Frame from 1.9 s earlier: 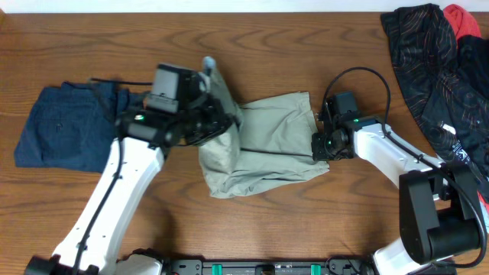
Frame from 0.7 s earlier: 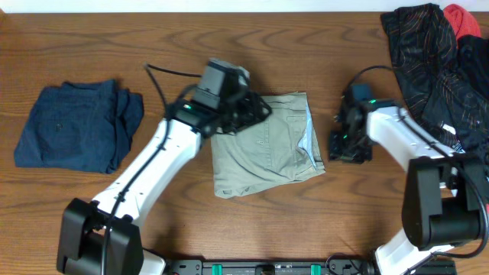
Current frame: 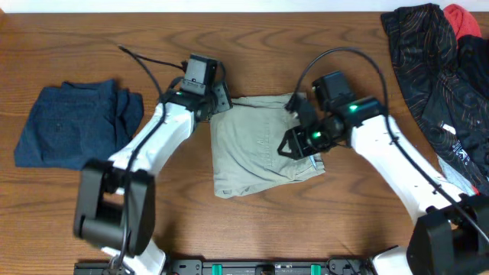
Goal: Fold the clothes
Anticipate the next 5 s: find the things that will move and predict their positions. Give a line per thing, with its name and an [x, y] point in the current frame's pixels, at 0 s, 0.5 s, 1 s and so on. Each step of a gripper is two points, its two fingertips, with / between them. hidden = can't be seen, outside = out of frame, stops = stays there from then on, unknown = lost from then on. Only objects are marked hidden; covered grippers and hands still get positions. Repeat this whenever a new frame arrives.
khaki shorts: [264, 144] [267, 144] [269, 144] [269, 144] [269, 144] [270, 146] [271, 147] [272, 149] [254, 148] [212, 134] [103, 75]
robot's left gripper: [208, 102]/[227, 96] [202, 137]/[220, 132] [199, 177]/[218, 171] [205, 124]/[238, 120] [220, 128]/[250, 127] [237, 141]/[252, 141] [235, 142]/[256, 139] [236, 137]/[255, 130] [251, 149]/[257, 149] [179, 131]/[180, 131] [89, 85]/[90, 84]
robot's right gripper: [278, 153]/[288, 149] [283, 184]/[296, 180] [302, 139]/[324, 137] [305, 139]/[330, 136] [305, 140]/[331, 137] [306, 141]/[333, 139] [307, 142]/[334, 139] [307, 142]/[334, 139] [308, 144]/[336, 141] [331, 147]/[360, 146] [333, 145]/[363, 145]

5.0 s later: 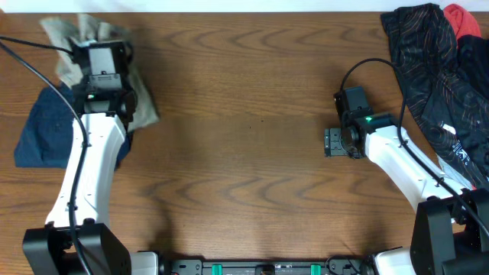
khaki shorts: [103, 75] [86, 79] [89, 93] [90, 104] [88, 107] stops
robot's left gripper: [89, 85]/[90, 84] [65, 90]/[66, 90] [30, 116]/[58, 99] [53, 111]/[82, 92] [152, 124]/[184, 114] [160, 174]/[196, 166] [151, 160]/[190, 154] [138, 165]/[180, 166] stops
robot's right gripper: [333, 145]/[363, 145] [333, 146]/[363, 145] [333, 147]/[363, 146] [331, 146]/[364, 145] [305, 139]/[339, 138] [320, 164]/[354, 169] [341, 145]/[380, 145] [352, 174]/[393, 174] [352, 188]/[392, 189] [356, 189]/[398, 190] [353, 167]/[395, 164]

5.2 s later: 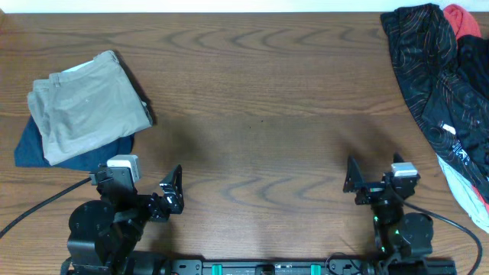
robot's left gripper: [138, 165]/[180, 166] [138, 165]/[180, 166] [138, 165]/[180, 166] [138, 165]/[180, 166] [138, 165]/[180, 167] [137, 178]/[177, 178] [136, 150]/[179, 154] [139, 153]/[180, 157] stops

